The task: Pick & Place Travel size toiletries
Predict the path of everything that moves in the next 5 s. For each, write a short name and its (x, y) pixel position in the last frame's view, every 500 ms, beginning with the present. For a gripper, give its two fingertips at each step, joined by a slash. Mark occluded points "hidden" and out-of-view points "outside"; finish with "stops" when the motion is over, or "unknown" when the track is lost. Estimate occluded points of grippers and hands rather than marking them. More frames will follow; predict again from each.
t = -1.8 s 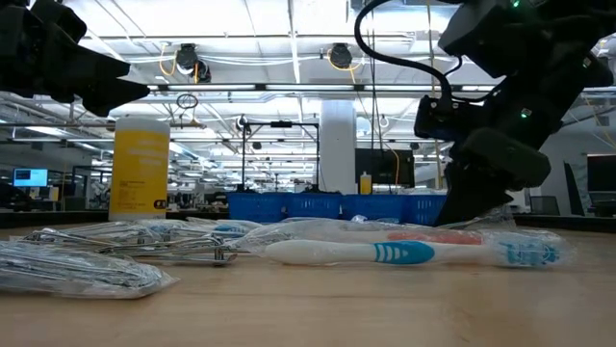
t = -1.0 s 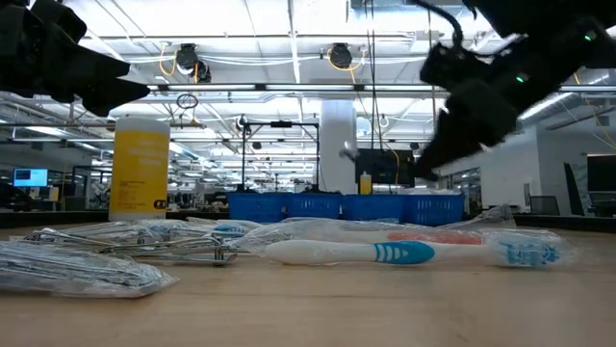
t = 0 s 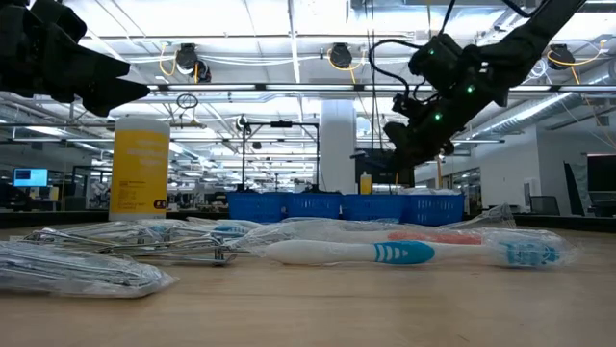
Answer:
blue disposable razor: hidden hidden hidden hidden hidden hidden hidden hidden (346, 149) (363, 162) (371, 176)
robot's right gripper: (396, 164)/(397, 164) (390, 155)/(394, 155) (380, 164)/(385, 164) (377, 164)/(376, 164) (379, 216)/(378, 214) (383, 227)/(383, 227) (383, 212)/(383, 212) (376, 169)/(376, 170) (372, 155)/(373, 155) (389, 159)/(390, 159) (396, 179)/(397, 179)

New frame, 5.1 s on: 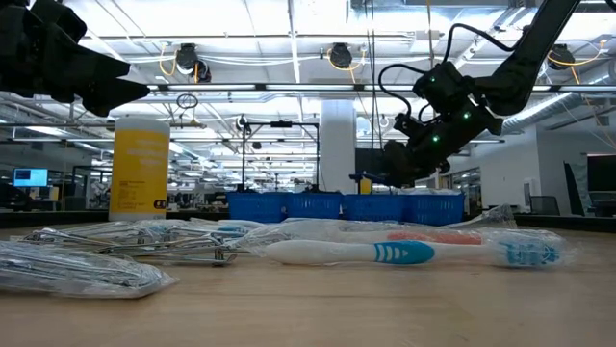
dark disposable razor: hidden hidden hidden hidden hidden hidden hidden hidden (379, 201) (374, 179) (370, 157)
robot's right gripper: (395, 179)/(396, 179) (395, 179)/(396, 179) (394, 179)/(397, 179) (372, 164)/(375, 166) (360, 168)/(360, 168) (360, 195)/(359, 195) (363, 221)/(363, 220) (388, 235)/(387, 235) (386, 196)/(385, 196) (373, 147)/(373, 147) (388, 158)/(389, 158)

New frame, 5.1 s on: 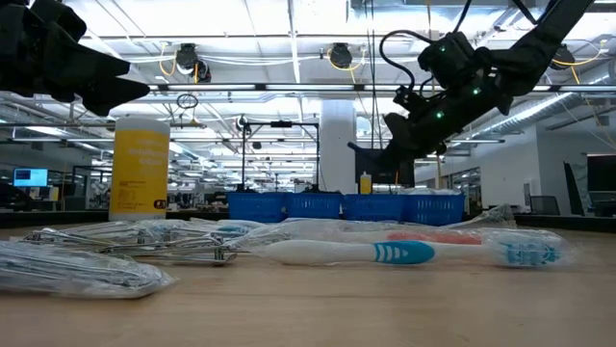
dark disposable razor: (370, 157) (367, 173) (369, 179) hidden hidden hidden hidden hidden hidden hidden hidden
robot's right gripper: (388, 157)/(389, 158) (387, 174)/(388, 174) (387, 174)/(391, 174) (383, 173)/(390, 173) (343, 139)/(343, 139) (338, 187)/(333, 184) (345, 223)/(339, 218) (359, 231)/(355, 228) (359, 228)/(358, 227) (354, 160)/(354, 160) (366, 147)/(366, 147)

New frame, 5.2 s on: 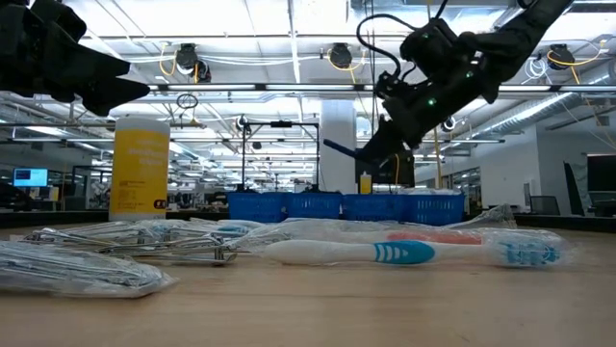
blue disposable razor: (354, 154) (372, 157) (371, 167) hidden hidden hidden hidden hidden hidden hidden hidden
wrapped red and white toothbrush: (414, 235) (414, 235) (414, 235) (414, 235) (414, 235) (414, 235) (414, 235) (411, 235) (398, 235) (389, 178) (381, 106)
robot's right gripper: (369, 152)/(370, 152) (383, 156)/(384, 156) (381, 169)/(382, 170) (380, 168)/(384, 169) (380, 168)/(385, 169) (370, 163)/(374, 166) (363, 125)/(358, 131) (437, 166)/(422, 173) (459, 217)/(442, 220) (453, 219)/(451, 219) (423, 110)/(423, 110)

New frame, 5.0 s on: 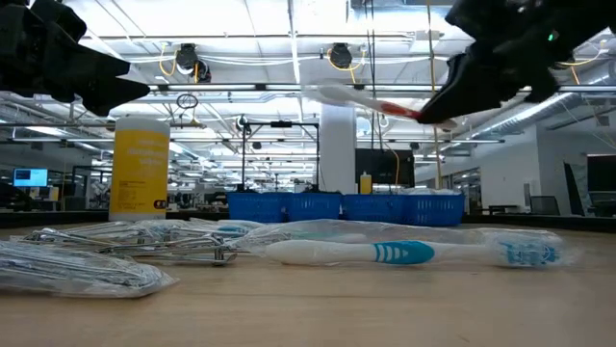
wrapped red and white toothbrush: (381, 106) (388, 89) (394, 78) (384, 70) (361, 69) (363, 66) (344, 104) (326, 143) (311, 175) (309, 177) (302, 181)
robot's left gripper: (151, 87)/(131, 68) (149, 43)/(130, 20) (161, 64)/(159, 40) (259, 69)/(273, 54) (357, 62)/(369, 44) (365, 58)/(372, 51) (335, 72)/(336, 72) (316, 141)/(316, 141) (317, 166)/(318, 165) (316, 167)/(320, 164) (311, 157)/(328, 146)
robot's right gripper: (423, 110)/(423, 110) (414, 108)/(414, 108) (411, 99)/(411, 99) (401, 91)/(401, 91) (380, 93)/(380, 93) (380, 87)/(380, 87) (380, 98)/(381, 101) stops

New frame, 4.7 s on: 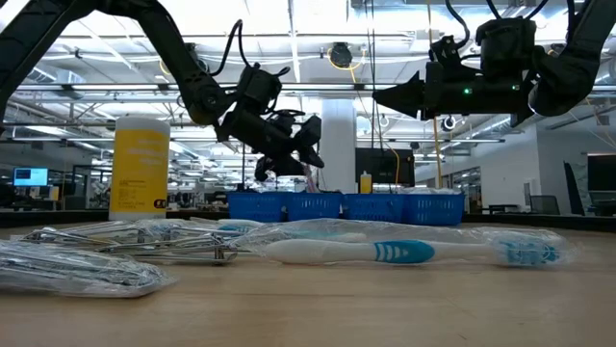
wrapped red and white toothbrush: (308, 177) (298, 184) (288, 191) (288, 191) (293, 194) (301, 190) (314, 153) (321, 168) hidden hidden hidden
robot's left gripper: (313, 170)/(323, 163) (307, 140)/(325, 134) (282, 156)/(295, 159) (263, 171)/(273, 176) (266, 188)/(272, 192) (271, 185)/(272, 186) (297, 149)/(299, 149) (321, 168)/(323, 167) (310, 184)/(313, 183) (299, 189)/(315, 187) (314, 185)/(334, 179)

